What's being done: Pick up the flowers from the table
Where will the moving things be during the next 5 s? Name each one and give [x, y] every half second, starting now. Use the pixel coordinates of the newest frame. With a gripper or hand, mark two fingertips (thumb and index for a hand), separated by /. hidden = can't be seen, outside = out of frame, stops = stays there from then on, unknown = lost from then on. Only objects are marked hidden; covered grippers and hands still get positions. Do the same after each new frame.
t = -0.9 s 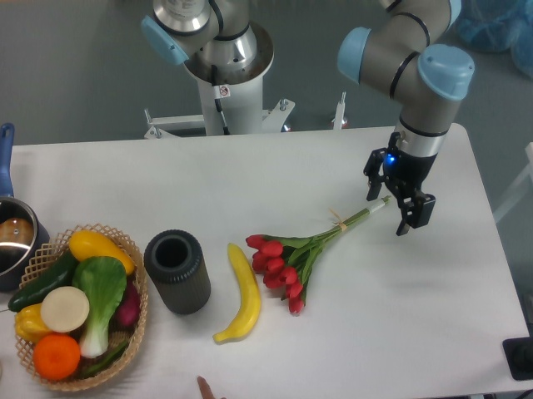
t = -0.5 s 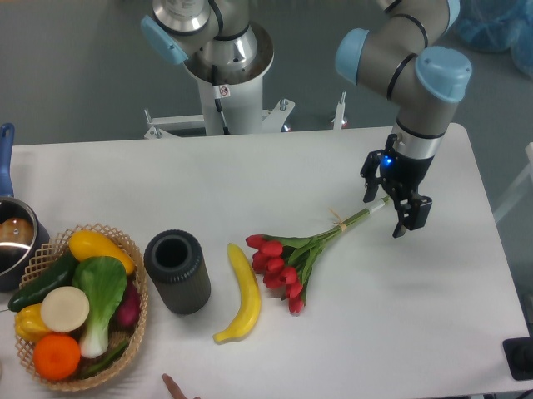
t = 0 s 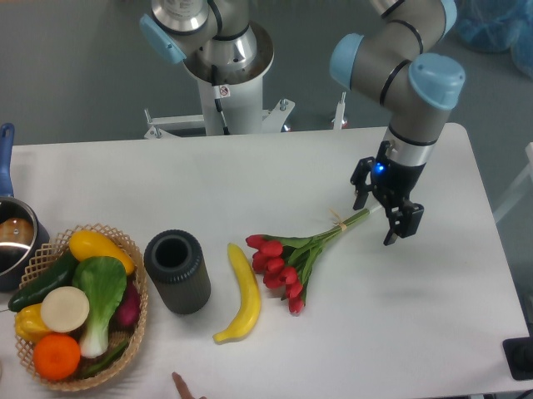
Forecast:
human hand: [223, 397]/[175, 374] [237, 397]/[187, 379] [248, 397]/[204, 376] [250, 397]/[212, 375] [245, 397]/[211, 376] [240, 397]/[211, 377] stops
gripper: [389, 241]/[360, 209] [363, 255]/[331, 224] [370, 263]/[336, 231] [352, 267]/[321, 234] [332, 274]/[301, 242] [333, 268]/[302, 236] [337, 255]/[306, 225] [323, 255]/[294, 224] [320, 259]/[292, 228] [316, 262]/[288, 231] [314, 262]/[289, 234]

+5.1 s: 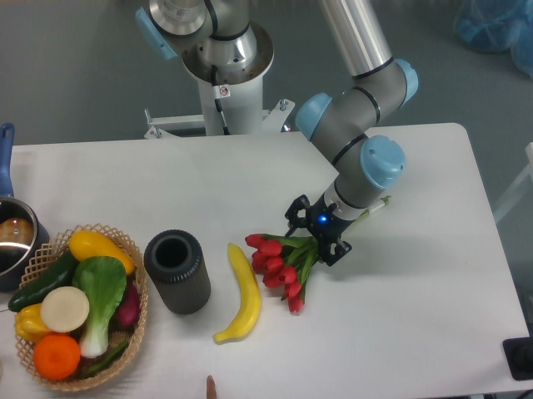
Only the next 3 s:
bouquet of red tulips: [302, 249] [299, 246] [298, 245] [295, 241] [270, 227] [243, 206] [223, 187]
gripper: [313, 262]/[290, 236] [308, 259]/[291, 240] [306, 256]/[294, 242] [310, 253]/[296, 239] [295, 244]/[279, 229] [256, 223]/[235, 206] [236, 214]/[215, 195]

